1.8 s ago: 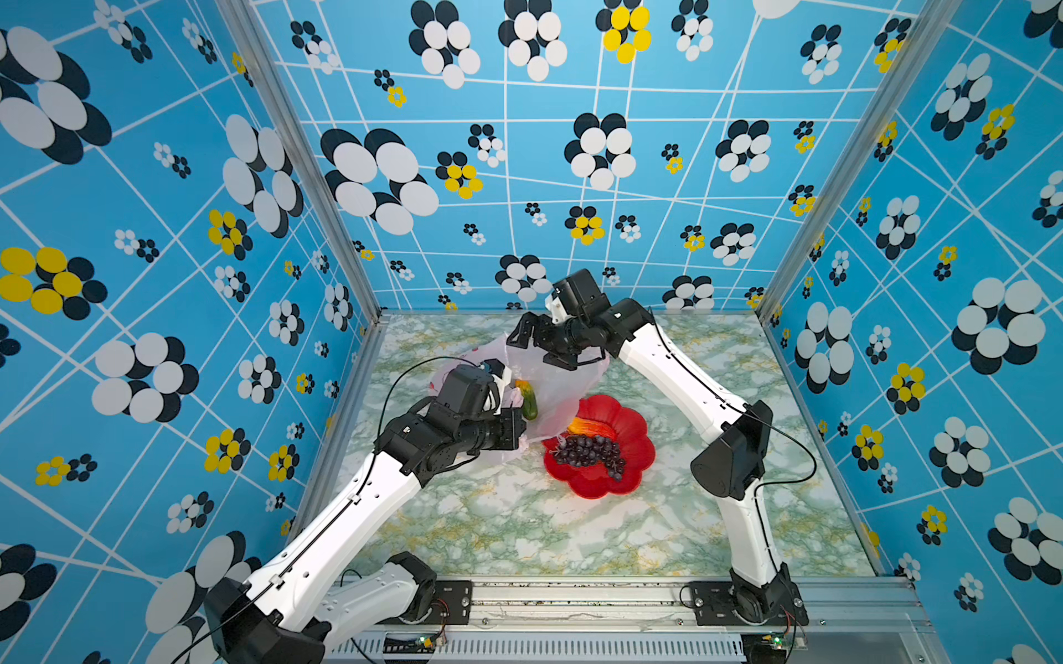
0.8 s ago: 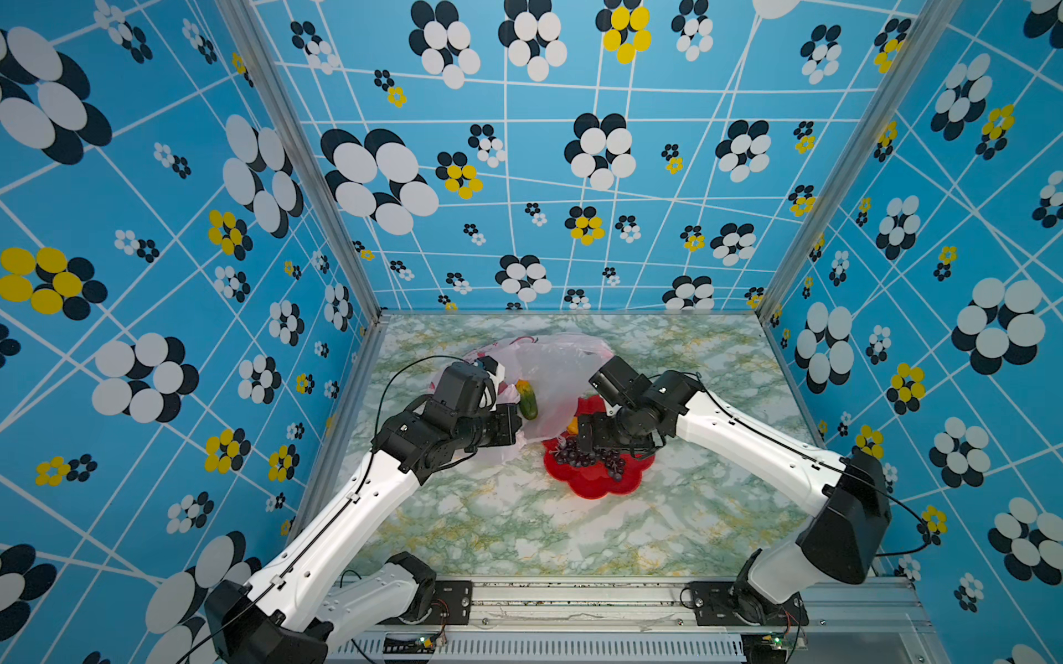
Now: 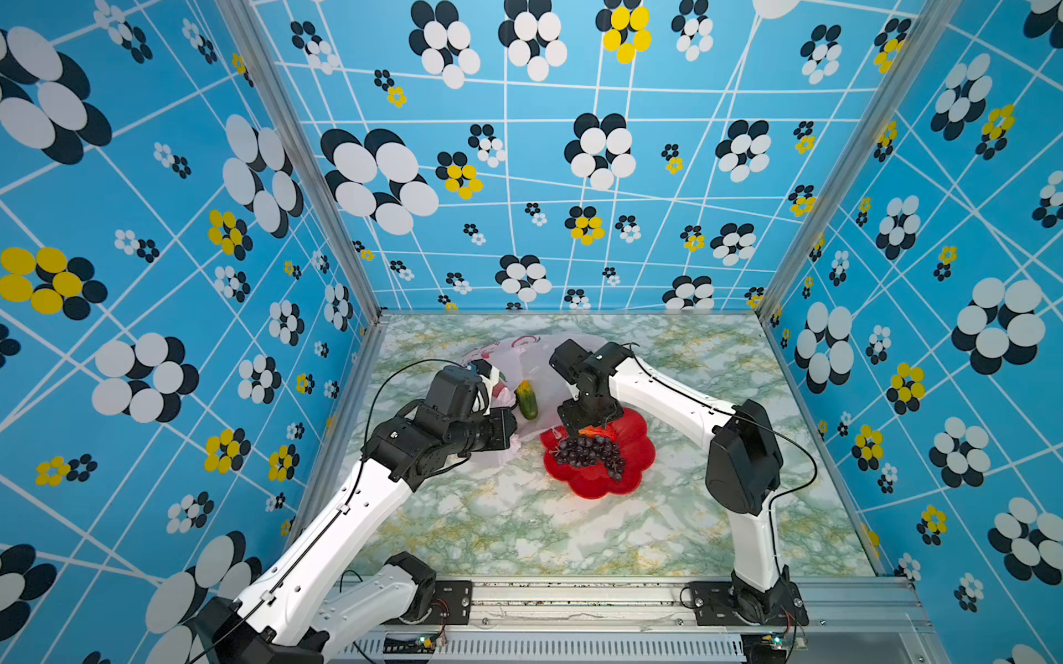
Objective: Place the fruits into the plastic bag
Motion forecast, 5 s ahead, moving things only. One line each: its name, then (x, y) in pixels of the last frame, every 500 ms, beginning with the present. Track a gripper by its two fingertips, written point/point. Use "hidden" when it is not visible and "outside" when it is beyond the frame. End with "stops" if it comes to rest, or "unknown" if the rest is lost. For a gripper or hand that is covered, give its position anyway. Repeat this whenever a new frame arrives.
orange-red mango: (590, 428) (590, 428) (591, 429) (594, 429) (596, 429) (603, 432) (618, 423) (596, 415) (536, 393) (518, 393) (522, 405)
robot's right gripper: (572, 431)/(602, 419) (578, 435)/(605, 422) (579, 436)/(608, 425) (585, 448)/(609, 442) (579, 435)/(599, 430) (591, 435)/(607, 431) (609, 431)/(627, 432) (589, 416)/(602, 427) (529, 386)/(540, 399) (485, 379)/(502, 399) (490, 377)/(511, 397)

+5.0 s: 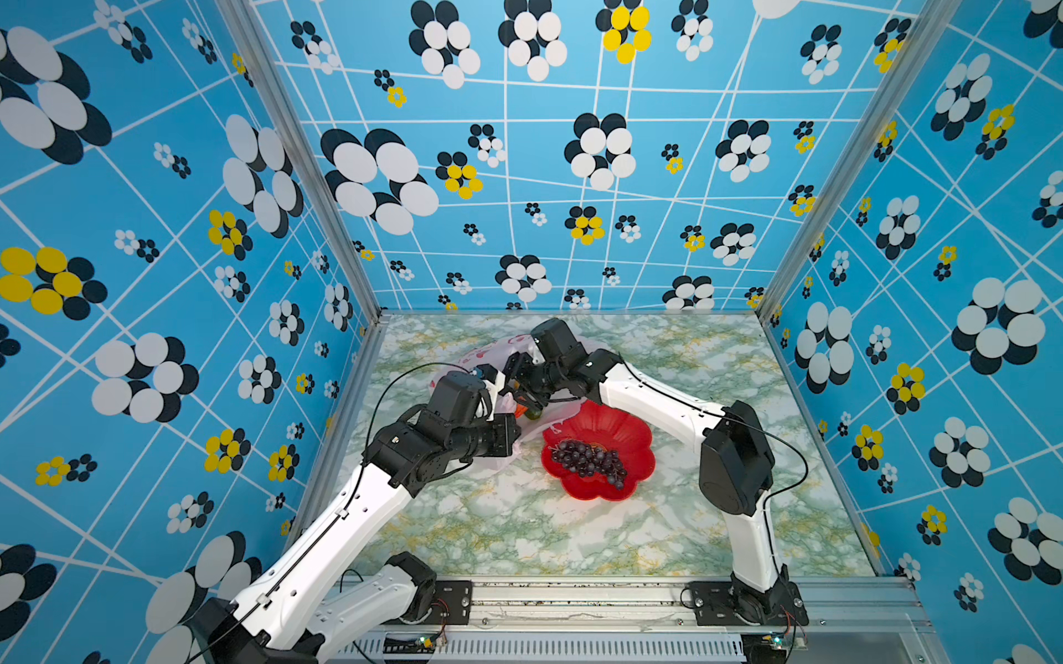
dark purple grape bunch: (590, 461) (590, 461) (590, 461) (590, 461) (590, 461) (590, 461) (593, 461) (600, 456) (601, 445) (623, 422) (610, 365)
robot's right gripper: (490, 377)/(511, 397) (545, 374)/(580, 392) (603, 443)/(642, 427) (593, 469)/(615, 433) (575, 474)/(591, 438) (567, 474)/(583, 439) (564, 469)/(581, 445) (575, 454)/(587, 446) (585, 431)/(597, 428) (607, 406)/(620, 403) (602, 341)/(614, 339)

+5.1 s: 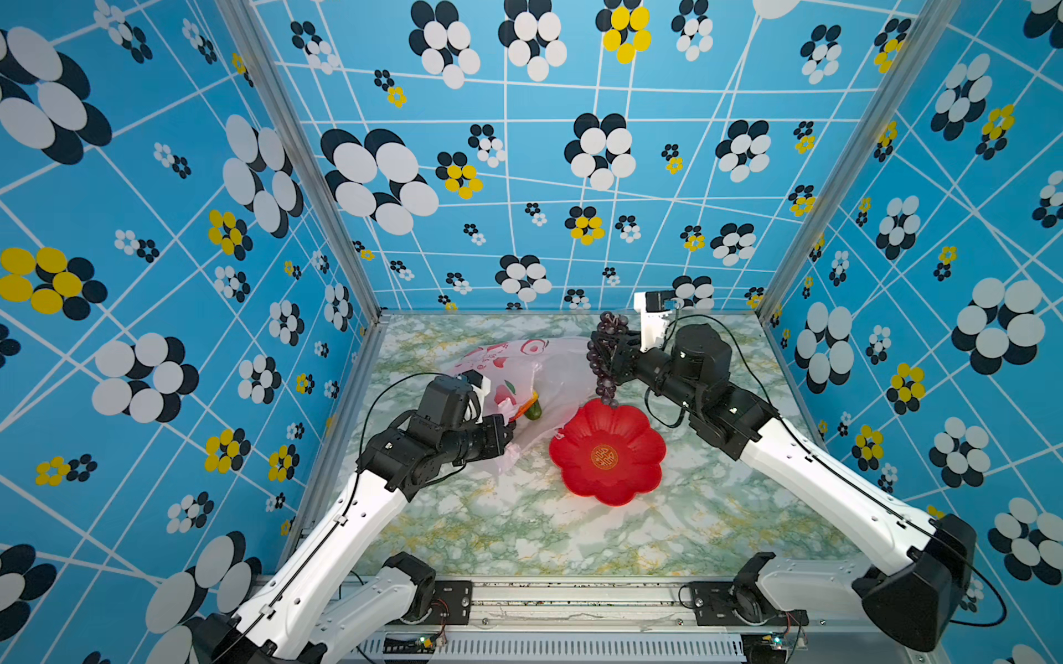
pink translucent plastic bag: (527, 395) (518, 395) (503, 392) (499, 392) (499, 393) (500, 395) (502, 396) (505, 400) (507, 406) stops
dark purple grape bunch: (608, 354) (563, 339) (527, 359) (511, 382) hidden hidden hidden hidden hidden hidden hidden
robot's left gripper: (515, 433)/(515, 433) (515, 414)/(515, 414) (504, 392)/(504, 392) (490, 380)/(490, 380) (504, 374)/(504, 373) (507, 379)/(508, 379) (510, 381)/(510, 381) (512, 380)/(512, 380) (537, 387)/(537, 387) (516, 375)/(516, 375) (516, 375)/(516, 375)
robot's right gripper: (593, 335)/(605, 333) (548, 320)/(559, 318) (515, 344)/(524, 343) (500, 379)/(508, 377) (489, 400)/(497, 396) (487, 398)/(498, 394) (474, 384)/(505, 377) (484, 370)/(519, 365) (518, 372)/(553, 370) (549, 372)/(586, 362) (587, 407)/(625, 384)

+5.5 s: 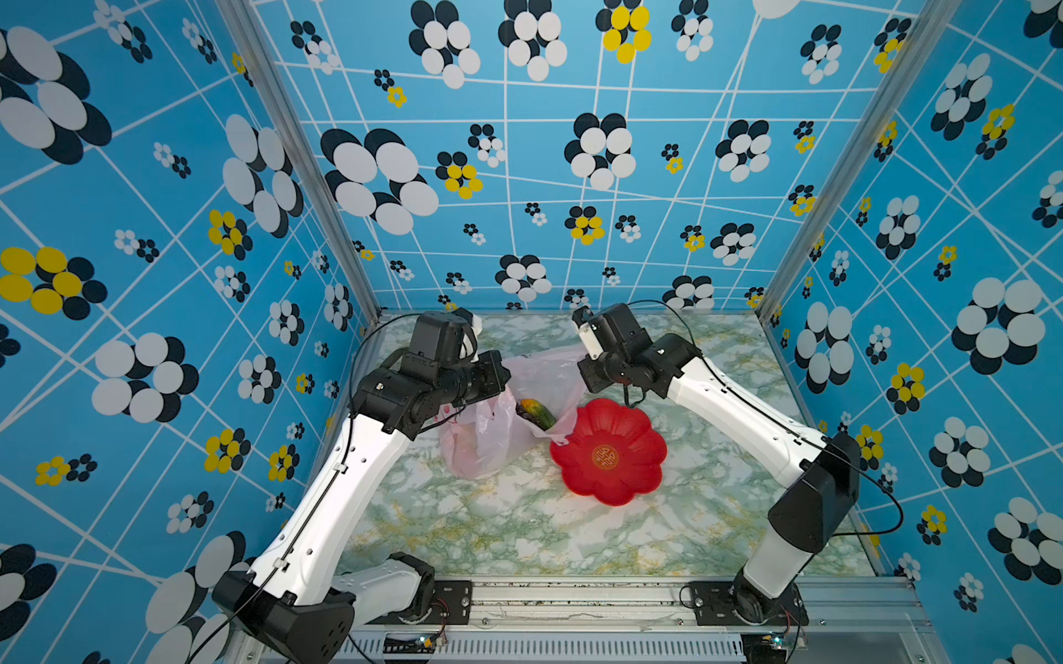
pink translucent plastic bag: (513, 412) (551, 366) (575, 340) (578, 343) (580, 358) (581, 367) stops
orange-red mango: (528, 408) hidden hidden (566, 355) hidden (591, 375) stops
dark purple grape bunch: hidden hidden (578, 342) (577, 347) (573, 361) (571, 372) (578, 381) stops
robot's left gripper: (511, 372)/(511, 372) (511, 289)/(511, 289) (524, 291)/(524, 291) (524, 307)/(524, 307) (540, 304)/(540, 304) (527, 323)/(549, 305) (491, 330)/(528, 312) (452, 348)/(496, 330) (423, 379)/(470, 359) (408, 419)/(453, 404) (404, 418)/(450, 407)
robot's right gripper: (588, 366)/(589, 365) (600, 269)/(601, 269) (618, 284)/(619, 284) (625, 301)/(626, 301) (640, 311)/(641, 311) (626, 310)/(659, 315) (661, 317)/(704, 323) (695, 345)/(742, 351) (698, 390)/(745, 391) (693, 427)/(741, 425) (702, 413)/(745, 421)

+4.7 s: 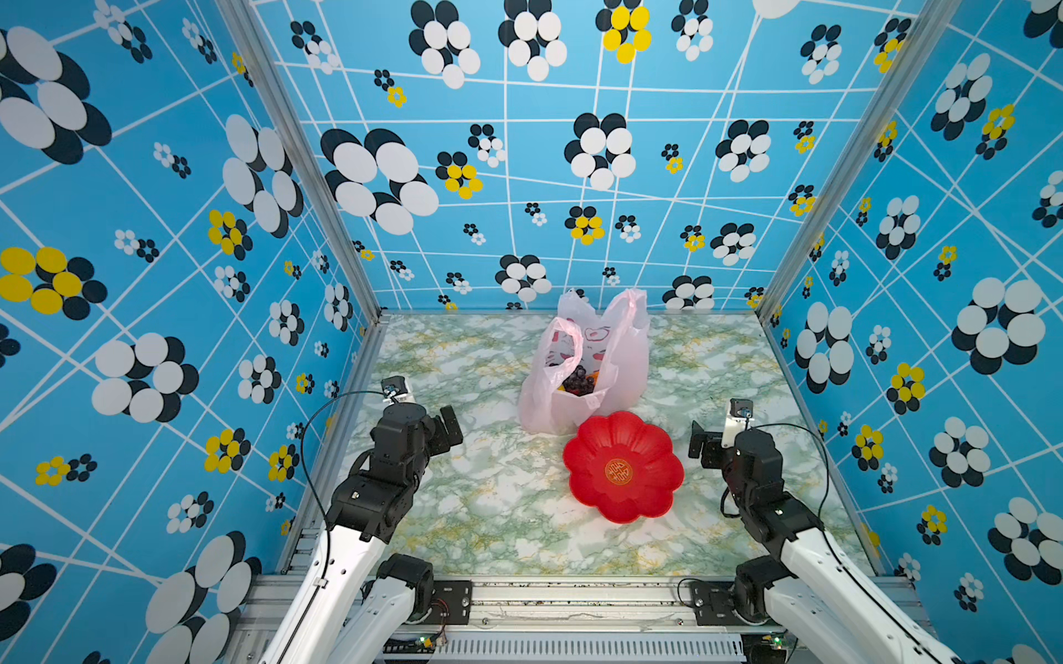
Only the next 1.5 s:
robot's left gripper: (404, 422)/(450, 407) (406, 418)/(450, 409) (418, 405)/(459, 402) (422, 398)/(460, 396)
robot's right gripper: (695, 424)/(741, 426) (700, 409)/(741, 416) (696, 400)/(736, 406) (697, 394)/(736, 400)

